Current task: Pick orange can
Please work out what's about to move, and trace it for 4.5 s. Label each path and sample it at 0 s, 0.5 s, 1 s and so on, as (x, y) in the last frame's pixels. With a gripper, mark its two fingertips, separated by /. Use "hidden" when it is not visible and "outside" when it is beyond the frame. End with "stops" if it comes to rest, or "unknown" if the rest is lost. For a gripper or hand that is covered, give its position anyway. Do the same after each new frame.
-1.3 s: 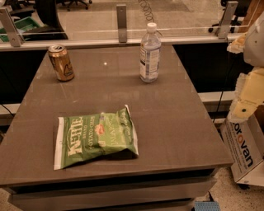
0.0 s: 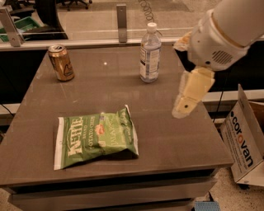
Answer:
robot gripper: (177, 115)/(174, 47) (141, 114)/(136, 48) (128, 113)/(123, 48) (112, 100)/(110, 39) (96, 85)/(95, 31) (80, 77)/(84, 28) (68, 75)/(76, 31) (59, 76)/(69, 37) (52, 75)/(65, 42) (53, 71)/(64, 52)

